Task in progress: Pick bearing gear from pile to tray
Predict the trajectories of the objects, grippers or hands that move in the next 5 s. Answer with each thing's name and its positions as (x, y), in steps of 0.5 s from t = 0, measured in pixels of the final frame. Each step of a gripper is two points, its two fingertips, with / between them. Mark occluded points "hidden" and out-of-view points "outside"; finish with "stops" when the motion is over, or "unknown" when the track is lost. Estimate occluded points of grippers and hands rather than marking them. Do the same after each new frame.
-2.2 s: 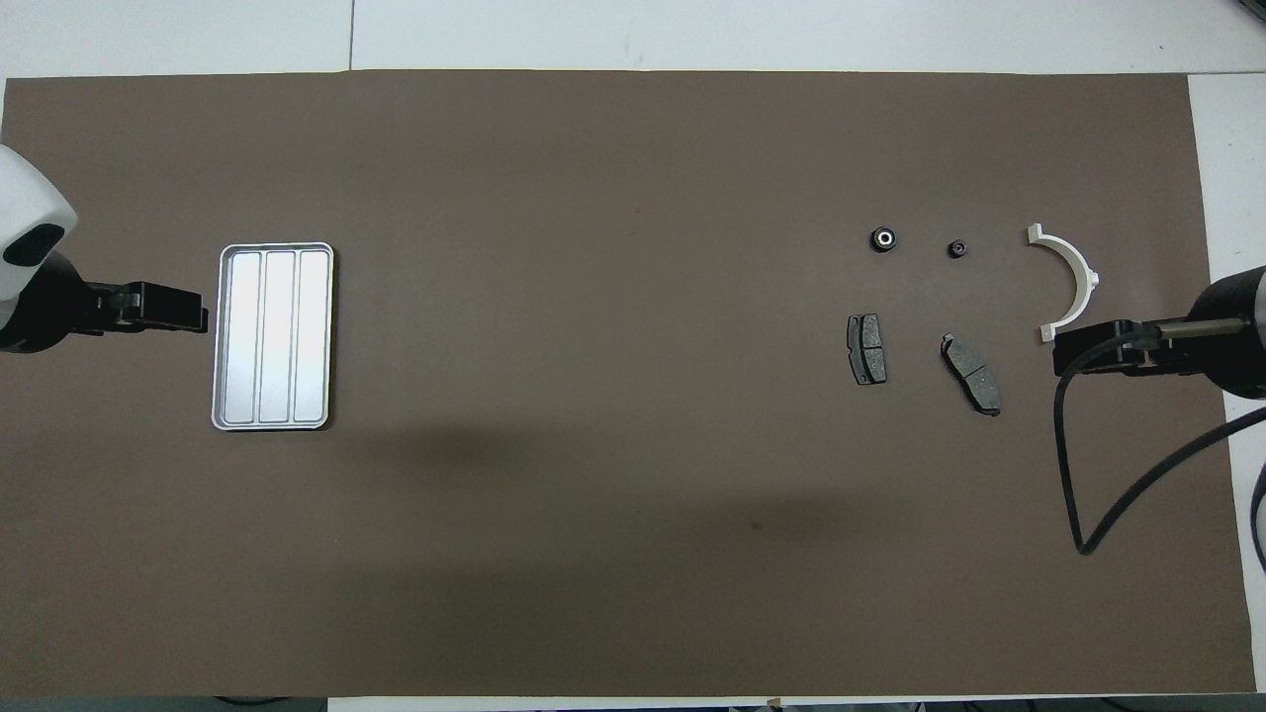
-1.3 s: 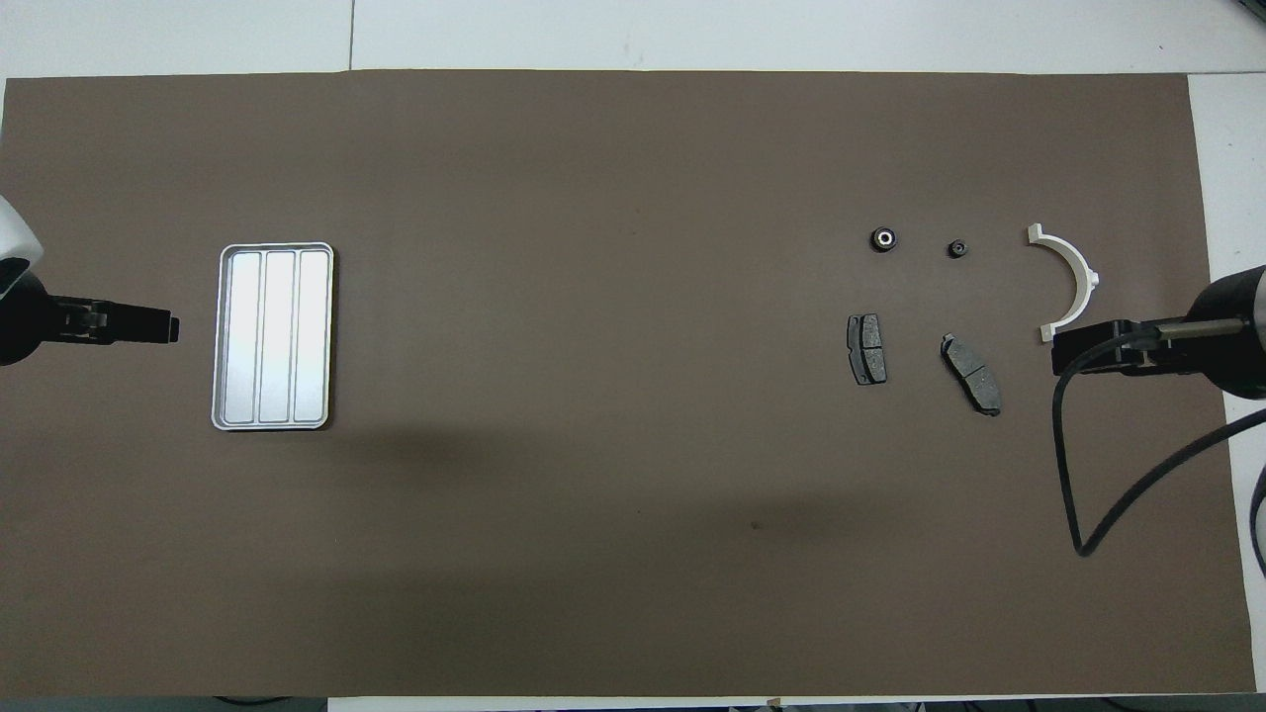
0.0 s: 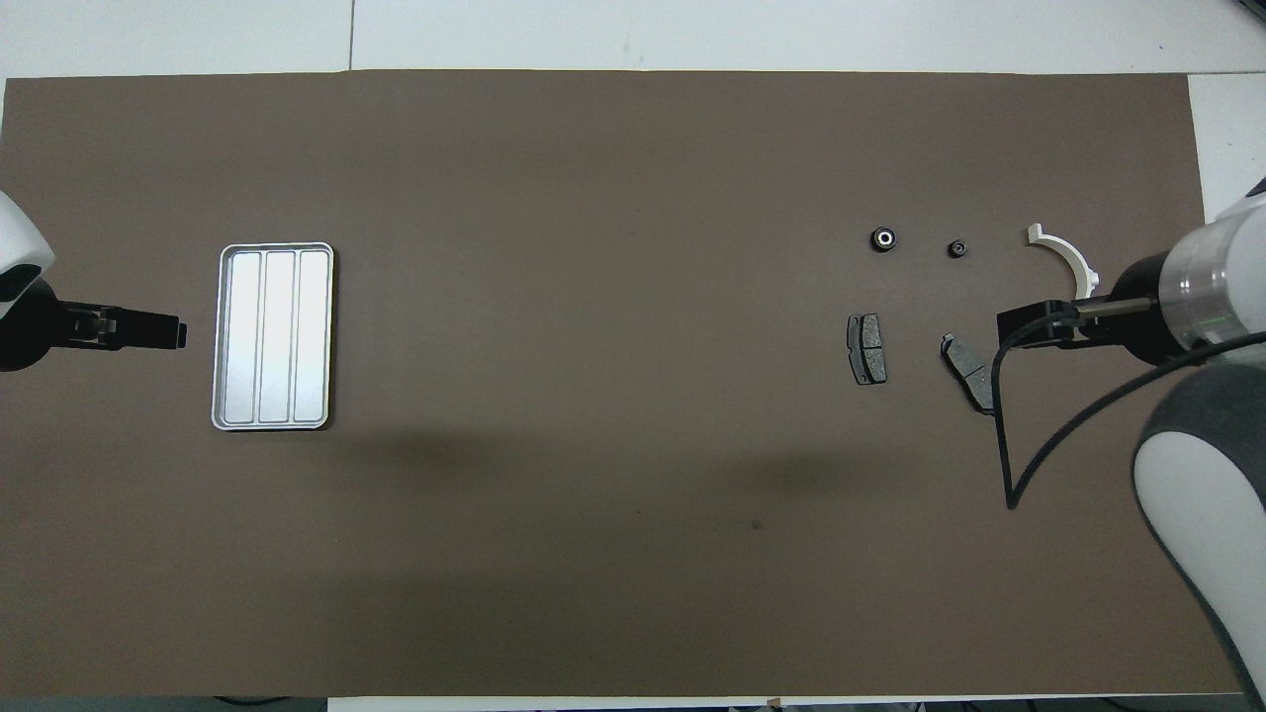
robot's right gripper: (1110, 331)/(1005, 336) (997, 297)/(914, 296) (941, 280)/(870, 278) (922, 262)/(855, 254) (918, 258)/(856, 248) (911, 254)/(863, 245) (913, 253)/(865, 244) (905, 248)/(873, 241) (905, 245)/(880, 240) (947, 243)/(915, 241) (743, 348)/(710, 334)

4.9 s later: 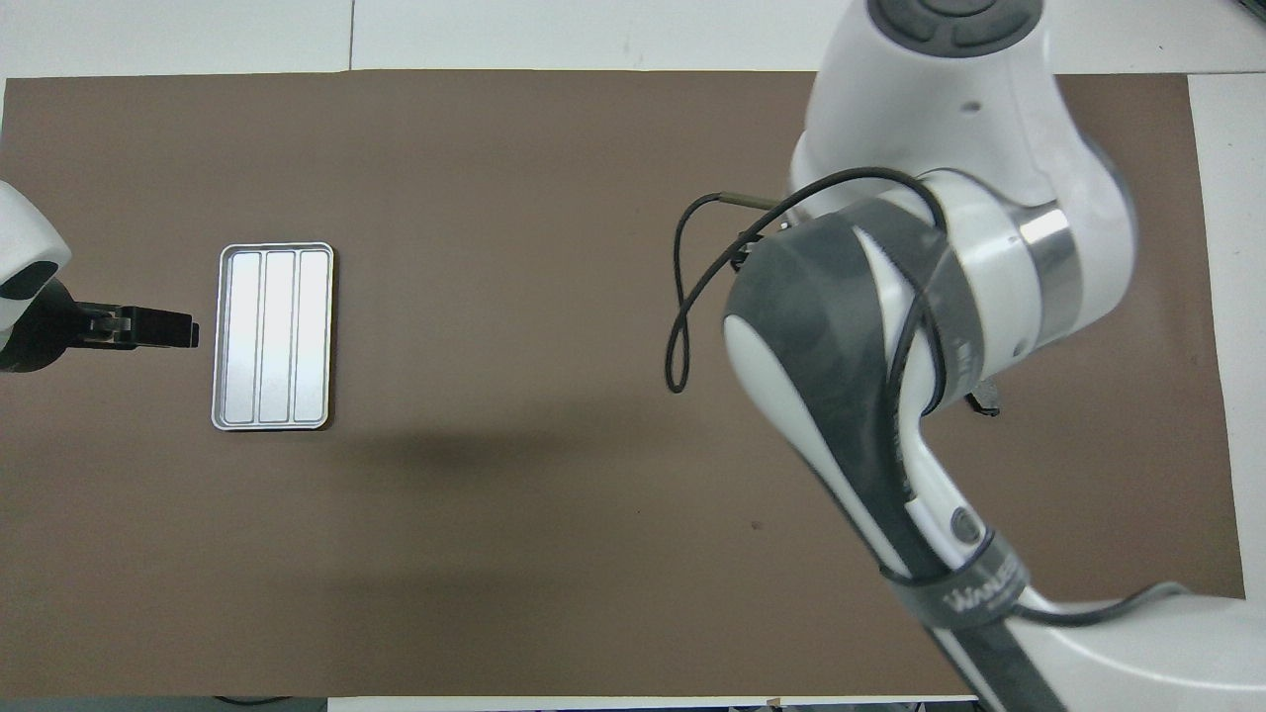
robot's left gripper: (185, 332)/(89, 330) (186, 334)/(90, 332) (194, 337)/(100, 336) (202, 334)/(110, 335) (203, 333)/(111, 334) (206, 337)/(114, 339) (412, 296)/(321, 314) (536, 289)/(464, 313) (589, 312)/(521, 339) (576, 351)/(510, 376) (583, 363)/(517, 387)
robot's right gripper: (819, 316)/(784, 306) (603, 393)/(575, 373) (580, 404)/(558, 386) (570, 395)/(551, 379) (579, 396)/(558, 378) (676, 336)/(614, 289) (967, 232)/(879, 218) (1018, 241)/(941, 235) (1011, 264)/(941, 249) (996, 262)/(929, 246) (987, 259)/(932, 245)

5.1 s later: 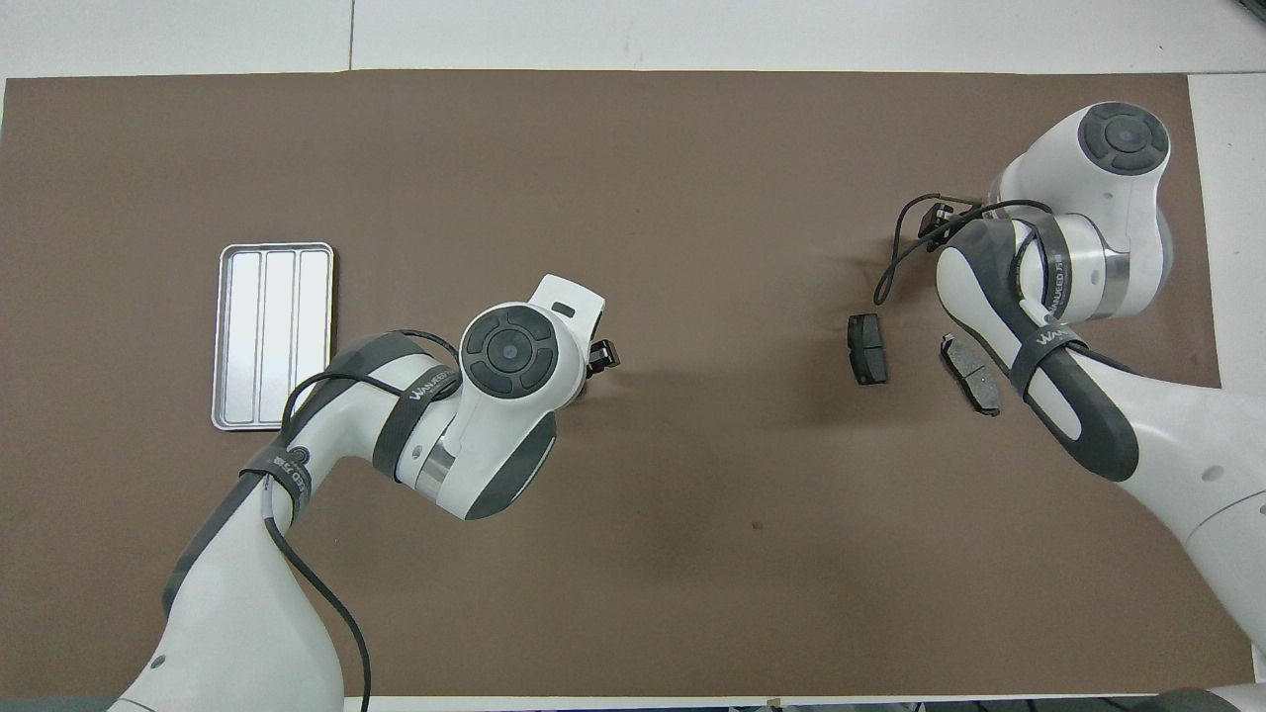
larger black bearing gear: hidden hidden hidden hidden hidden hidden hidden hidden (357, 282) (181, 281) (207, 349)
robot's left gripper: (589, 362)/(523, 387) (609, 374)/(545, 396) (596, 384)/(533, 407) (597, 383)/(533, 405) (593, 376)/(531, 395) (583, 369)/(527, 387) (570, 372)/(546, 380) (537, 331)/(511, 340) (357, 258)/(328, 265) (172, 256)/(141, 259) (226, 349)/(197, 352)
robot's right gripper: (986, 259)/(932, 244) (970, 252)/(949, 246) (972, 253)/(955, 248) (1039, 245)/(1017, 242) (1077, 281)/(1049, 280) (1058, 311)/(1028, 309) (1055, 317)/(1025, 315) (1057, 317)/(1027, 315) (947, 343)/(919, 336) (648, 420)/(625, 406) (570, 407)/(554, 395)

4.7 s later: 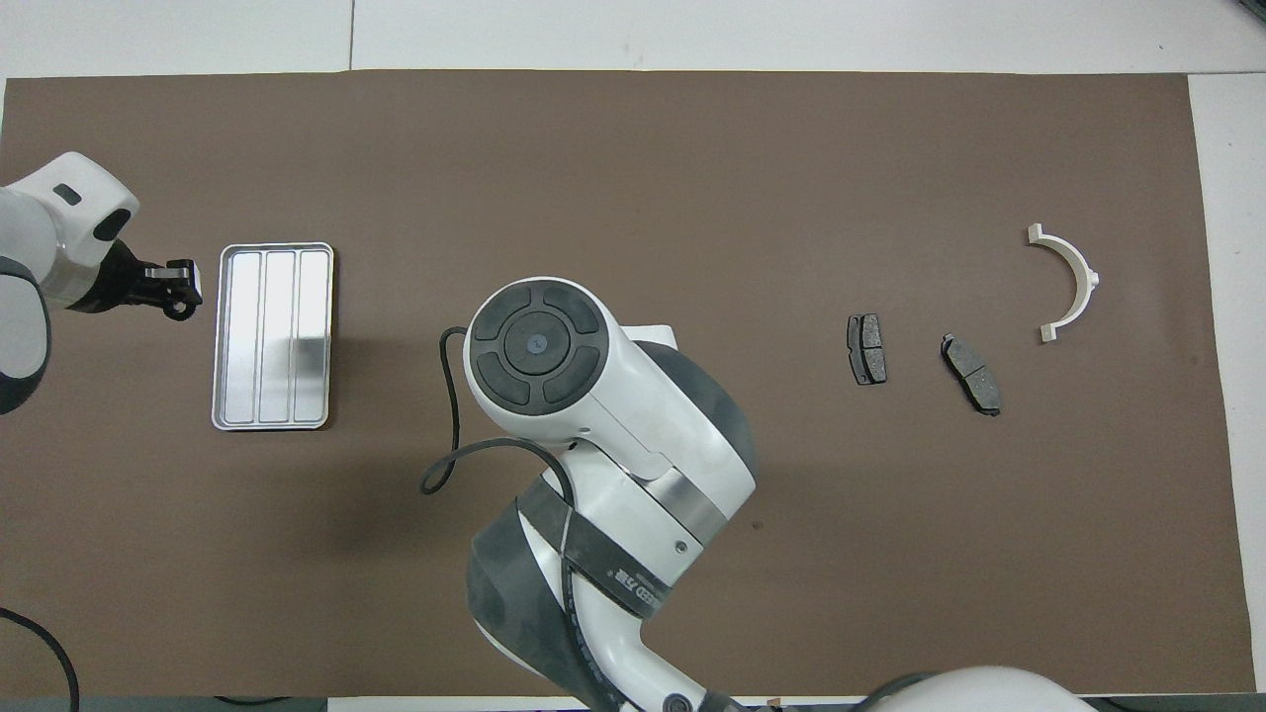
larger black bearing gear: (178, 307) (230, 382) (266, 386) (274, 384) (281, 384) (281, 384) hidden hidden hidden hidden (281, 384)
robot's left gripper: (189, 290)/(158, 293) (243, 368)/(216, 372) (275, 369)/(249, 373) (284, 368)/(258, 372) (287, 369)/(262, 373) (286, 362)/(218, 371) (379, 291)/(297, 310) (537, 324)/(460, 347) (581, 337)/(513, 358) (577, 355)/(510, 376) (578, 376)/(514, 395)
robot's right gripper: (584, 417)/(566, 404) (562, 402)/(547, 391) (566, 391)/(552, 380) (583, 398)/(538, 361) (643, 324)/(585, 271) (724, 285)/(655, 246) (873, 238)/(789, 236) (1070, 245)/(977, 256) (1190, 325)/(1081, 334) (1220, 337)/(1104, 345) (1203, 340)/(1089, 339)

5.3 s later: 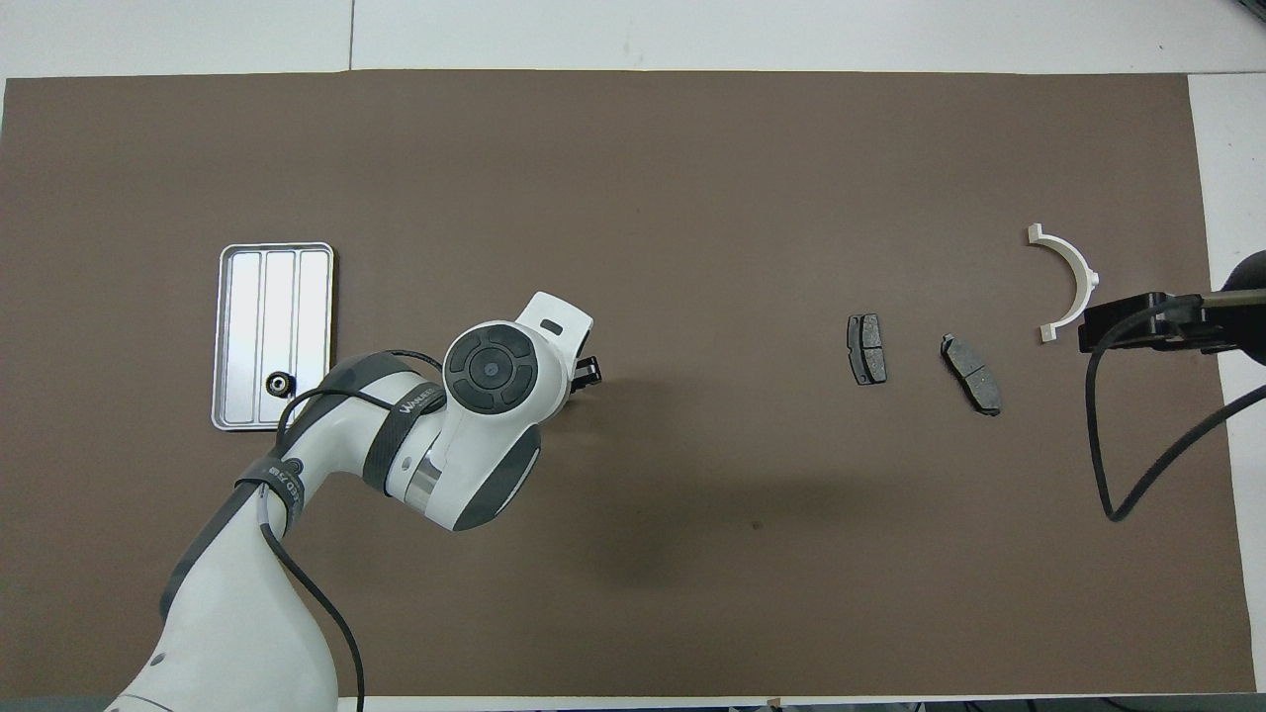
smaller black bearing gear: hidden hidden hidden (343, 300) (224, 303) (238, 307) (273, 305) (281, 314) stops
robot's left gripper: (574, 377)/(519, 394) (552, 375)/(536, 380) (512, 342)/(496, 348) (283, 270)/(263, 274) (162, 288)/(142, 290) (242, 293)/(224, 294) (273, 293)/(256, 295) (281, 304)/(265, 306) (276, 301)/(224, 308) (115, 248)/(23, 265) (53, 298)/outside

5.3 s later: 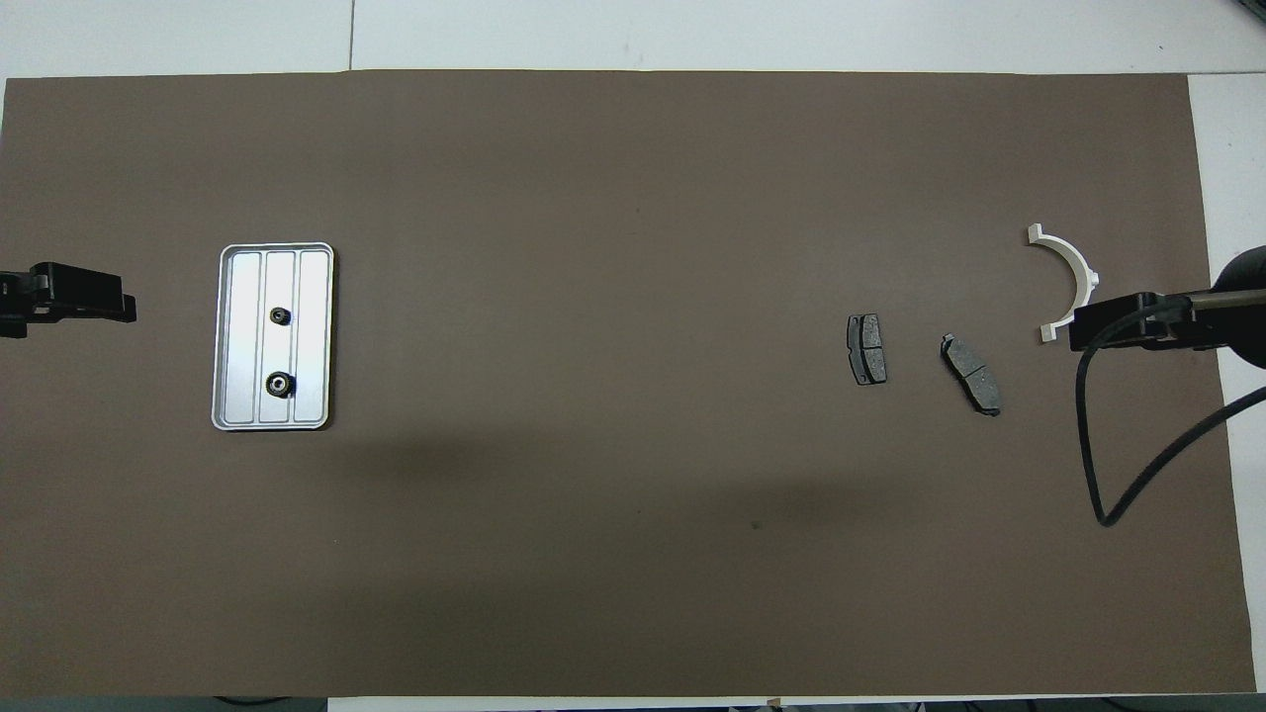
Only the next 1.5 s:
robot's left gripper: (119, 307)/(15, 322) (164, 306)/(60, 316) (161, 335)/(59, 346) (163, 351)/(59, 361)

